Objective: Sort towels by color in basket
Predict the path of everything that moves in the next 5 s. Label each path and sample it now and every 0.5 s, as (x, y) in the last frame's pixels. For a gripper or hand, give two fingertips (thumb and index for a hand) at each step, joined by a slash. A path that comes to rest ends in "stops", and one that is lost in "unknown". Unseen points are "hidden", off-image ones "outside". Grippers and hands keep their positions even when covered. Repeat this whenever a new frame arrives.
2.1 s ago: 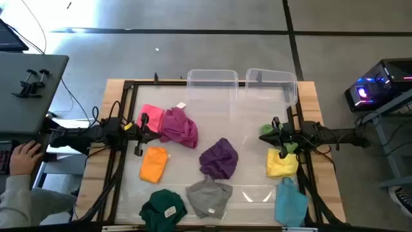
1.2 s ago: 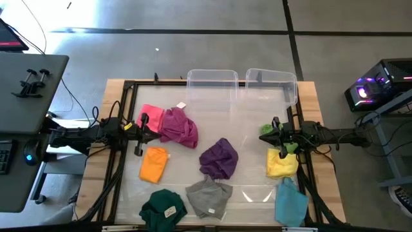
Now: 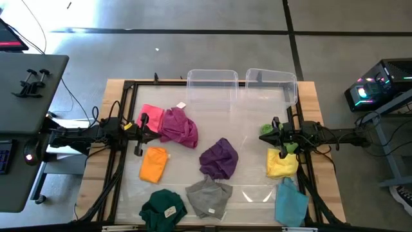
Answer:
magenta towel: (178, 128) (178, 128) (178, 128) (178, 128) (185, 130) (192, 123) (199, 107) (207, 92) (212, 90) (214, 96) (214, 96)
robot's left gripper: (162, 136)/(162, 136) (158, 129)/(158, 129) (171, 125)/(172, 128) (182, 125)/(186, 133) (188, 136)/(191, 141) (212, 132)/(212, 132) (216, 78)/(217, 78) (211, 78)/(211, 78) (210, 76)/(213, 80) (217, 84)/(219, 89) (223, 126)/(223, 129)

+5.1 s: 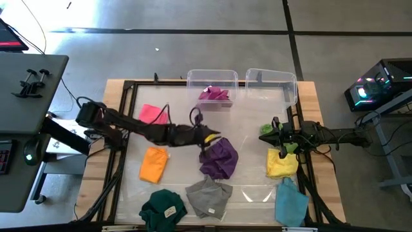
dark purple towel: (219, 159) (219, 159) (216, 158) (214, 157) (213, 138) (215, 91) (216, 76) (217, 80) (217, 85) stops
robot's left gripper: (221, 133)/(221, 135) (216, 143)/(216, 146) (226, 151)/(226, 157) (219, 148)/(219, 156) (220, 142)/(220, 143) (223, 74)/(223, 74) (216, 78)/(216, 79) (216, 79)/(217, 84) (217, 73)/(220, 81) (236, 114)/(237, 120) (207, 138)/(210, 143)

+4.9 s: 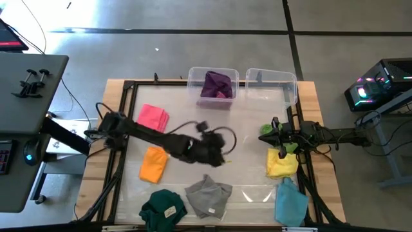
orange towel: (154, 164) (154, 164) (155, 164) (162, 163) (178, 157) (193, 141) (199, 137) (200, 140) (208, 133) (240, 95) (266, 85)
robot's left gripper: (220, 135)/(222, 139) (171, 156)/(175, 158) (155, 160)/(161, 162) (158, 160)/(163, 163) (180, 156)/(180, 157) (196, 141)/(196, 141) (199, 137)/(199, 137) (201, 140)/(201, 140) (199, 140)/(201, 144) stops
robot's right gripper: (259, 138)/(259, 138) (259, 138)/(259, 138) (259, 138)/(259, 138) (259, 138)/(259, 138) (259, 136)/(259, 135) (253, 135)/(253, 134) (233, 145)/(231, 134) (205, 147)/(205, 136) (205, 135)/(205, 135) (254, 89)/(254, 89) (272, 82)/(273, 80)

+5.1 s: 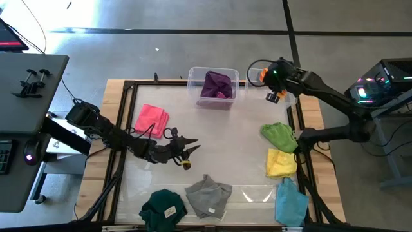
orange towel: (271, 83) (262, 90) (258, 93) stops
light green towel: (279, 137) (279, 137) (279, 137) (279, 137) (279, 137) (260, 128) (264, 85) (266, 84) (267, 95) stops
robot's right gripper: (272, 83)/(273, 80) (266, 86)/(269, 81) (258, 121)/(259, 117) (267, 134)/(270, 130) (266, 135)/(271, 131) (249, 129)/(250, 129) (260, 79)/(260, 78) (275, 80)/(278, 76) (262, 99)/(265, 93) (263, 151)/(264, 146) (276, 171)/(278, 166)

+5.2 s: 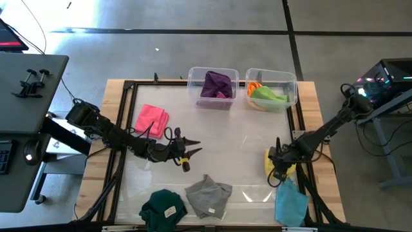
yellow towel: (279, 163) (275, 132) (270, 101) (268, 85) (268, 89) stops
robot's left gripper: (201, 143)/(202, 147) (201, 141)/(202, 146) (201, 141)/(203, 146) (201, 141)/(203, 146) (201, 141)/(203, 146) (201, 141)/(203, 146) (201, 141)/(203, 146) (201, 141)/(203, 146) (204, 161)/(203, 166) (201, 177)/(199, 182) (193, 195)/(188, 201)
robot's right gripper: (275, 169)/(276, 166) (246, 161)/(246, 160) (260, 101)/(261, 101) (275, 84)/(276, 83) (269, 89)/(273, 84) (254, 101)/(257, 96) (242, 135)/(243, 129) (244, 149)/(244, 143) stops

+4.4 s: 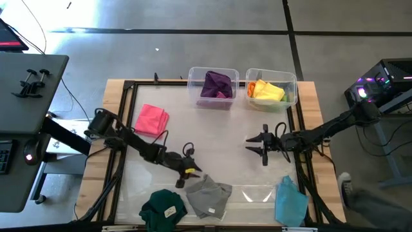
gray towel: (209, 197) (209, 197) (209, 197) (210, 196) (214, 192) (217, 188) (218, 148) (218, 101) (217, 84) stops
hand on the right: outside outside outside (355, 169)/(355, 163) (352, 168)/(351, 164) outside outside outside outside outside (382, 65)/(381, 71)
robot's left gripper: (202, 173)/(200, 178) (192, 195)/(187, 201) (197, 191)/(194, 198) (196, 188)/(192, 196) (198, 182)/(195, 191) (198, 186)/(198, 186) (205, 148)/(205, 148) (208, 92)/(208, 92) (203, 77)/(203, 77) (197, 76)/(200, 81) (201, 76)/(203, 81)
robot's right gripper: (246, 147)/(246, 141) (246, 147)/(246, 141) (246, 147)/(246, 141) (246, 146)/(246, 141) (246, 145)/(246, 140) (246, 144)/(246, 138) (246, 141)/(247, 135) stops

